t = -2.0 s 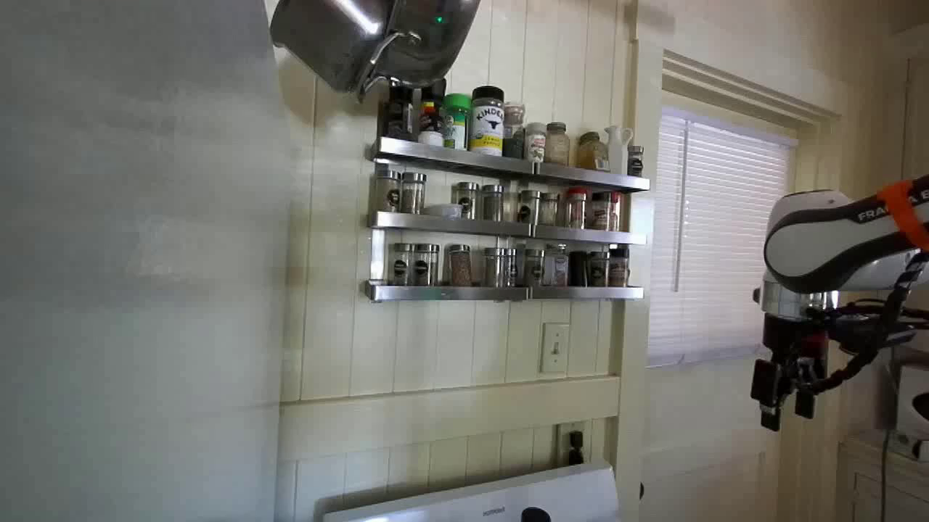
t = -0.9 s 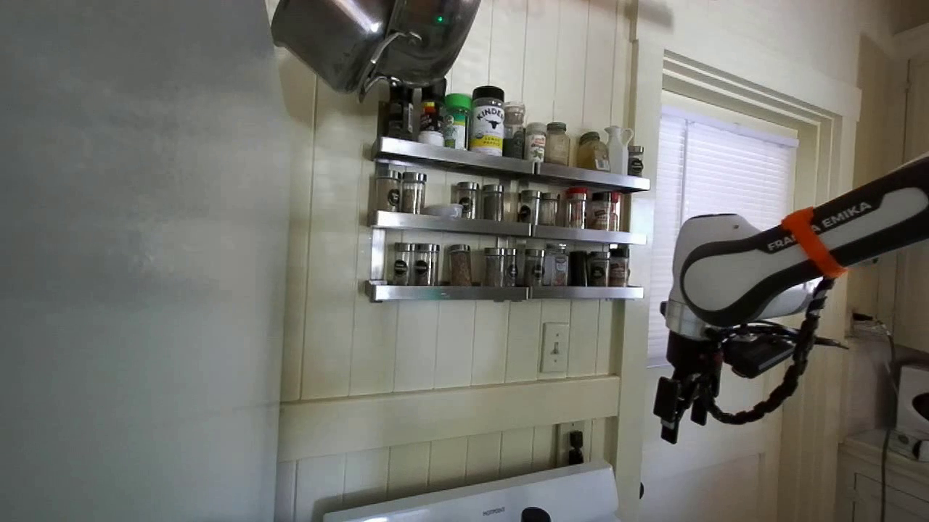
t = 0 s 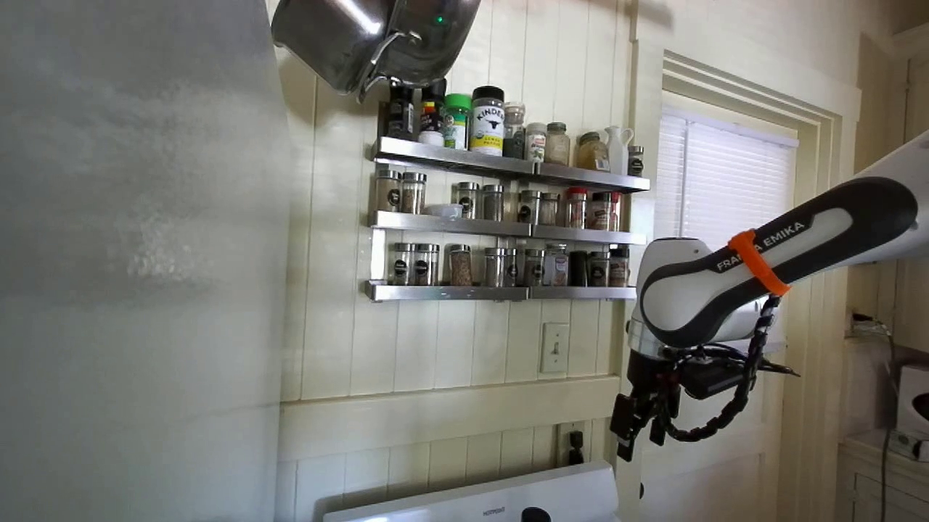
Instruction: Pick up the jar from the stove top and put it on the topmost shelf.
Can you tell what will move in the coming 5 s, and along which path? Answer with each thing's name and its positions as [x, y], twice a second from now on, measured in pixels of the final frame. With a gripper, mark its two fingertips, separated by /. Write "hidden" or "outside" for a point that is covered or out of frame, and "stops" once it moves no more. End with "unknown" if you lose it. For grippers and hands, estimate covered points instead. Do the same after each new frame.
gripper: [655, 443]/[625, 458] [614, 444]/[587, 460] [556, 487]/[525, 497] [561, 502]/[529, 512] [555, 508]/[521, 519] outside outside [561, 504]/outside outside outside outside

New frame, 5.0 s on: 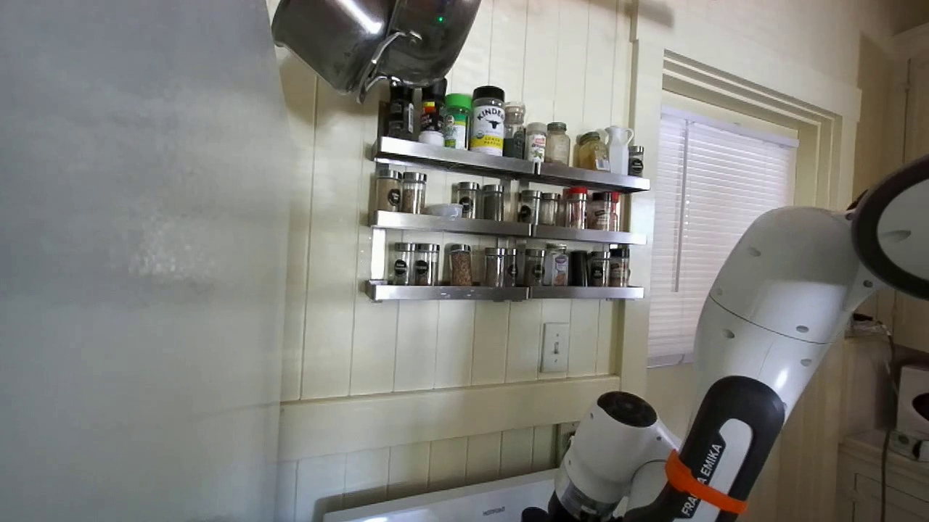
dark red spice jar with black lid: [536, 519] [536, 519] [536, 519] [536, 519] [535, 519] [534, 519] [531, 518] [528, 517] [530, 508] [540, 498] [559, 501]

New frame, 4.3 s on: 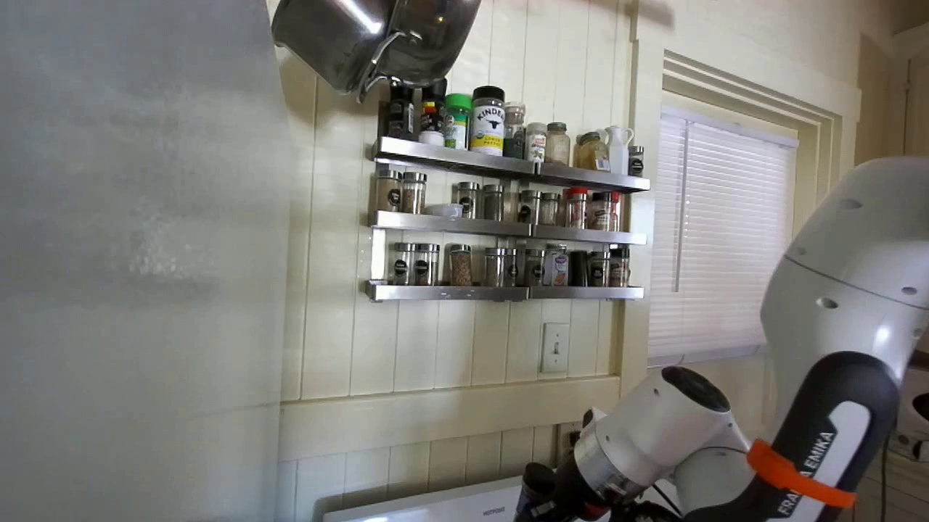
dark red spice jar with black lid: [534, 497] [552, 500] [571, 503] [590, 501] [623, 420] [657, 339] [680, 274] [690, 211] [680, 189] [657, 165] [626, 146]
gripper: outside outside outside outside [618, 452]/[592, 459] [671, 337]/[642, 340] [682, 319]/[653, 321] [706, 220]/[680, 219] [692, 205]/[668, 203] [668, 180]/[646, 178] [636, 146]/[617, 143]

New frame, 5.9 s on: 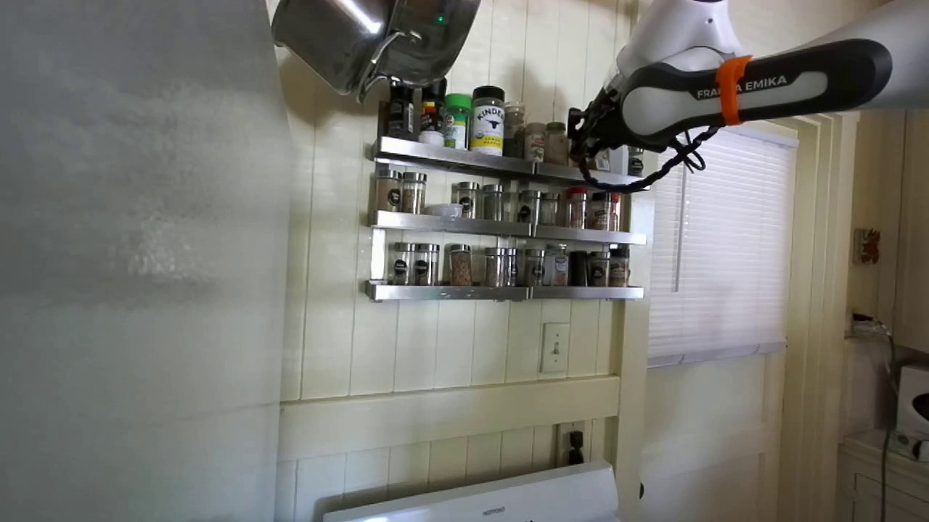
gripper: [592, 154]/[575, 150] [595, 157]/[578, 153] [598, 160]/[580, 156] [594, 163]/[577, 159] [592, 169]/[573, 165] [610, 164]/[571, 157] [612, 160]/[571, 154] [619, 159]/[577, 154] [613, 144]/[594, 142] [601, 132]/[601, 132] [592, 131]/[591, 131]

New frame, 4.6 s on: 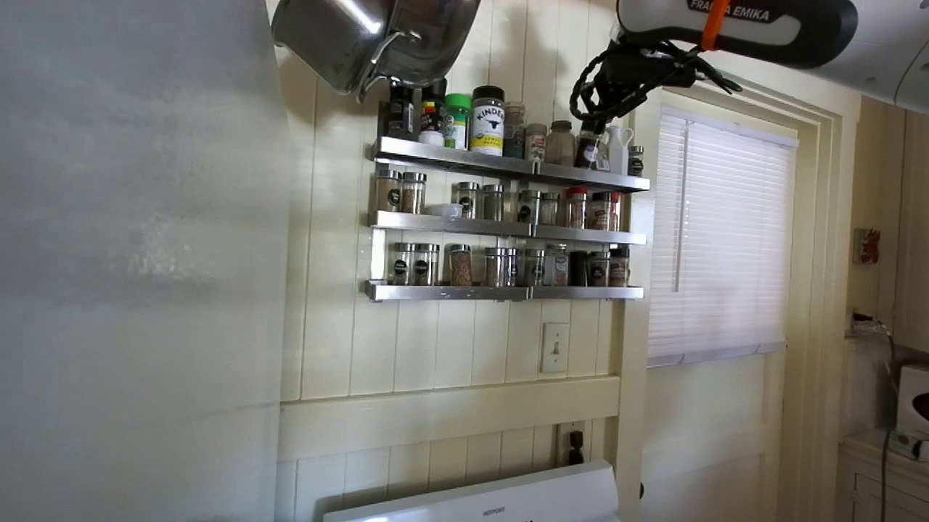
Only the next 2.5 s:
gripper: [600, 132]/[599, 131] [590, 132]/[590, 132] [591, 132]/[590, 132] [610, 129]/[597, 127] [634, 149]/[594, 138] [686, 198]/[627, 186]

